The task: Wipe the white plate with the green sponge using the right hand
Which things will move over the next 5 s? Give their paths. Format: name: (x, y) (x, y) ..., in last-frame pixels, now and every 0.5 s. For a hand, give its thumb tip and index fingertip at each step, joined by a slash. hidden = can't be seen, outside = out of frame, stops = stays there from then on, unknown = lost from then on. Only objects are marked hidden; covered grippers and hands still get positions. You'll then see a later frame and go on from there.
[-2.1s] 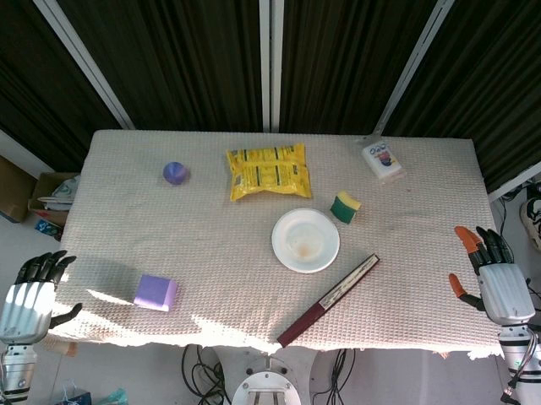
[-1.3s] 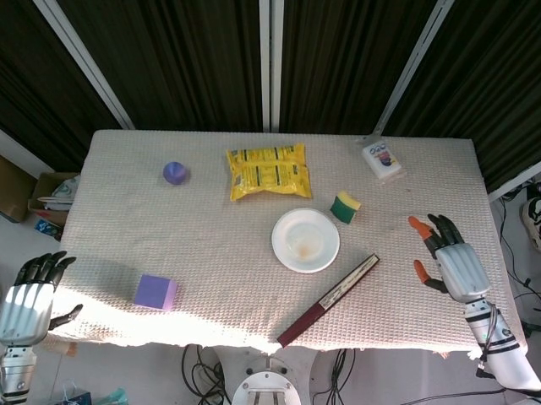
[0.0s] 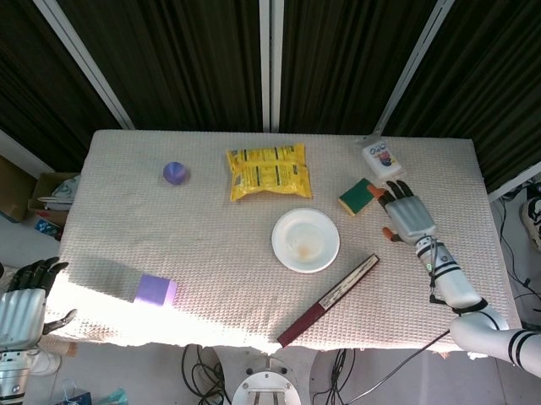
green and yellow sponge: (357, 197) (357, 197) (357, 197) (356, 197) (347, 198) (309, 236) (298, 259) (295, 263) (295, 260) (299, 257) (299, 258)
white plate: (305, 240) (305, 240) (305, 240) (305, 240) (305, 240) (305, 240) (306, 240) (306, 240) (309, 236) (314, 230) (316, 227)
left robot hand: (75, 311)/(68, 263) (72, 314)/(62, 268) (69, 315)/(59, 269) (67, 316)/(56, 270) (67, 316)/(56, 270) (69, 316)/(58, 270) stops
right robot hand: (384, 229)/(369, 186) (376, 213)/(358, 185) (363, 209)/(348, 189) (358, 212)/(344, 190) (349, 208)/(336, 188) (313, 245)/(297, 227) (303, 268)/(286, 252) (299, 272)/(283, 256) (299, 269)/(283, 252) (303, 265)/(288, 249) (303, 266)/(289, 250)

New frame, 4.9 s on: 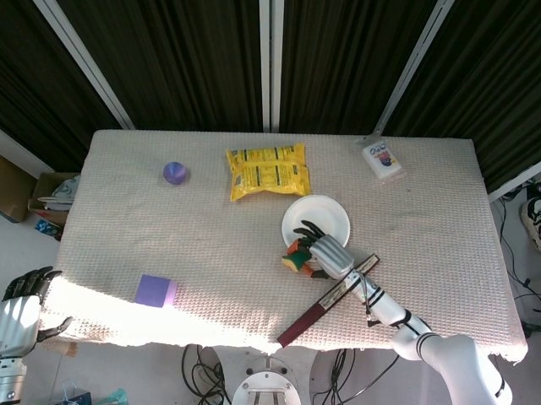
green and yellow sponge: (298, 258) (301, 255) (289, 260) (288, 261) (285, 262) (283, 265) (289, 259) (293, 262) (313, 244) (358, 214) (364, 208)
white plate: (316, 226) (313, 231) (303, 235) (299, 237) (298, 238) (298, 238) (300, 237) (301, 235) (306, 234) stops
left robot hand: (72, 317)/(62, 272) (73, 316)/(63, 271) (72, 317)/(63, 271) (74, 317)/(64, 272) (74, 318)/(64, 272) (75, 318)/(65, 272) stops
right robot hand: (303, 267)/(288, 251) (305, 264)/(290, 248) (293, 270)/(278, 253) (292, 271)/(277, 254) (289, 271)/(274, 255) (287, 275)/(273, 259) (293, 268)/(278, 252) (297, 271)/(281, 256) (315, 253)/(301, 237) (358, 222)/(347, 204) (366, 220)/(353, 184)

